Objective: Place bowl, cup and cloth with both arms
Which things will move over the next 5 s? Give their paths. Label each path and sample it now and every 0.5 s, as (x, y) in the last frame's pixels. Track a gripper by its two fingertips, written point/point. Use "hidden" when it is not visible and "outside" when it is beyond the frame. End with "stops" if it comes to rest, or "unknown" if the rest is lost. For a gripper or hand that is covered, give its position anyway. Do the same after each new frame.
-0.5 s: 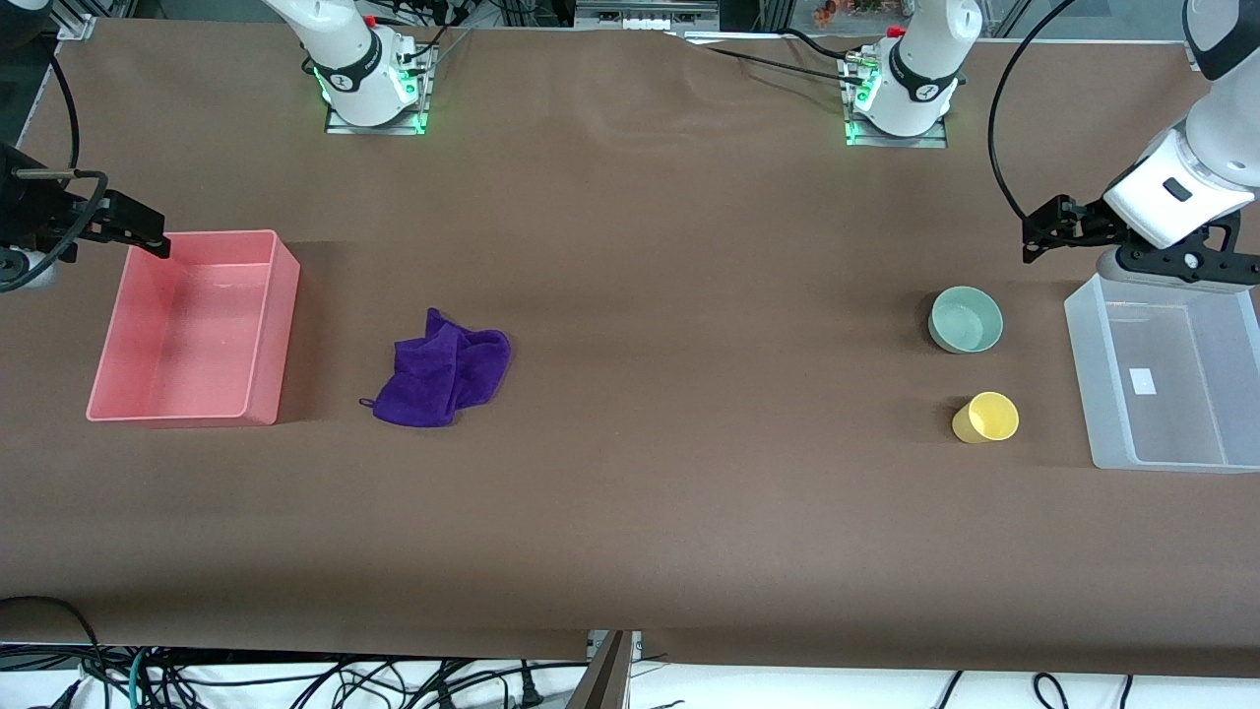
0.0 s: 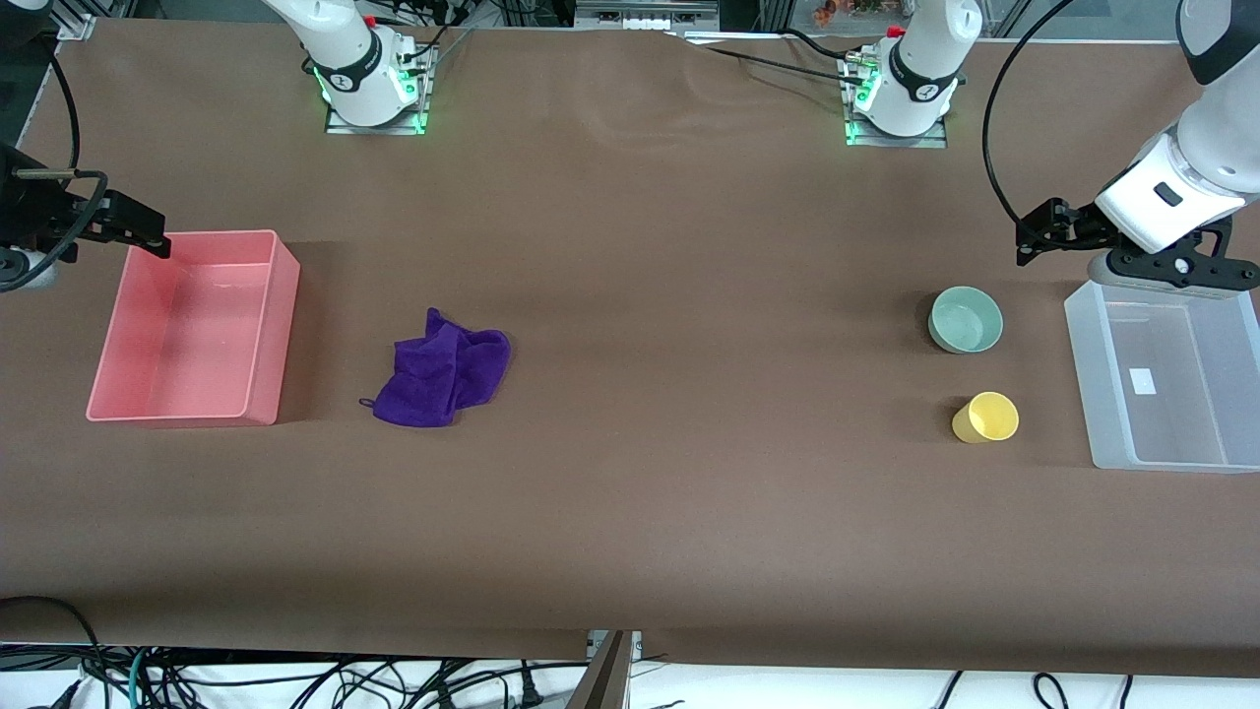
green bowl: (965, 319) (965, 319) (965, 319) (965, 319) (965, 319) (966, 320) (967, 321) (968, 323) (1056, 300) (1168, 297) (1149, 341)
purple cloth: (441, 372) (441, 372) (441, 372) (441, 372) (441, 372) (441, 372) (441, 372) (441, 372) (441, 372) (441, 372) (394, 363)
robot's left gripper: (1023, 258)/(1100, 268) (1020, 252)/(1097, 263) (1021, 249)/(1097, 259) (1018, 244)/(1091, 253) (1027, 263)/(1092, 277) (983, 303)/(1036, 326) (980, 326)/(1014, 346) (990, 340)/(993, 342) (1060, 318)/(1061, 319) (1202, 319)/(1204, 320) (1174, 361)/(1176, 362)
robot's right gripper: (77, 254)/(163, 250) (77, 254)/(162, 250) (76, 254)/(162, 250) (74, 254)/(160, 250) (71, 255)/(156, 252) (84, 264)/(167, 261) (208, 345)/(275, 337) (333, 385)/(389, 371) (388, 380)/(440, 369) (407, 373)/(431, 368) (373, 364)/(375, 364)

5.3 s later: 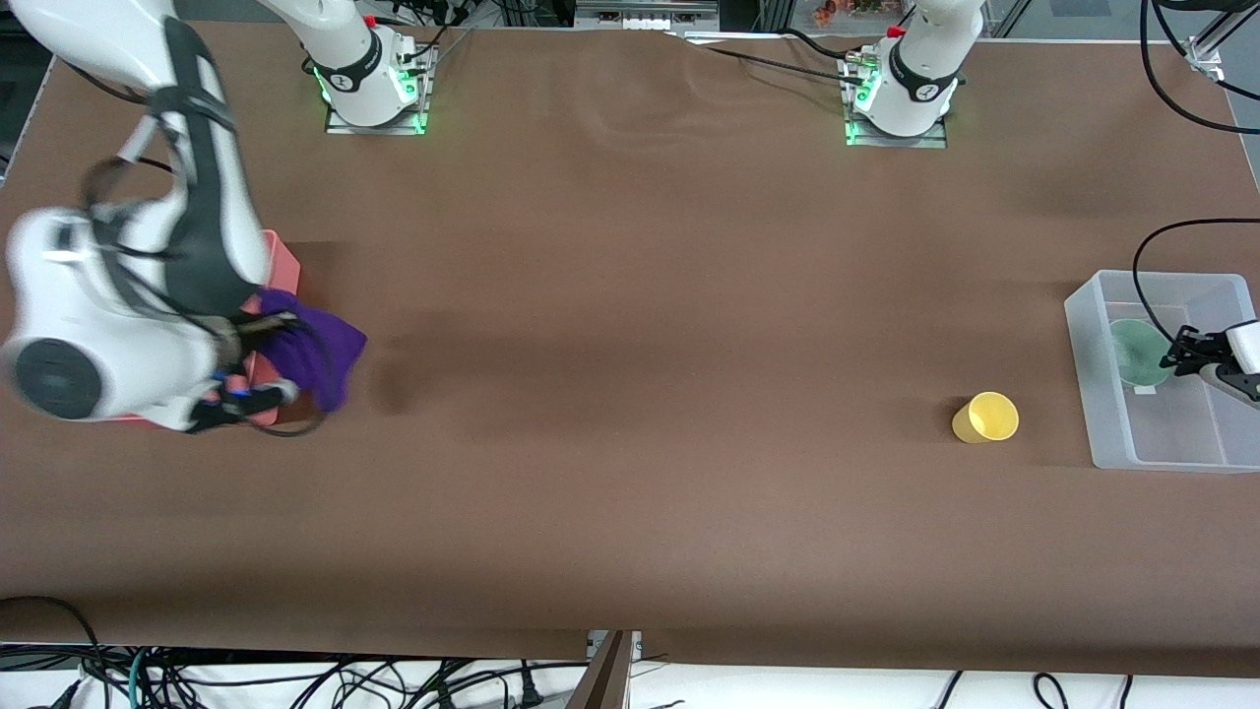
yellow cup: (986, 418) (986, 418) (986, 418) (984, 418) (1009, 402) (1062, 378) (1114, 361) (1152, 350) (1152, 353) stops
purple cloth: (307, 351) (187, 329) (165, 318) (205, 325) (215, 333) stops
robot's left gripper: (1165, 362)/(1177, 369) (1161, 356)/(1213, 384) (1011, 405)/(1065, 427) (978, 424)/(1009, 436) (1009, 428)/(1011, 429) (1148, 361)/(1150, 362) (1192, 346)/(1194, 347) (1177, 362)/(1181, 364) (1167, 350)/(1209, 373) (1098, 293)/(1167, 324) (1052, 229)/(1136, 250)
robot's right gripper: (277, 321)/(279, 320) (96, 277)/(97, 276) (128, 294)/(129, 293) (122, 314)/(152, 300) (78, 311)/(151, 286) (75, 284)/(161, 267) (51, 266)/(142, 251) (31, 227)/(119, 218) (56, 233)/(143, 227) stops

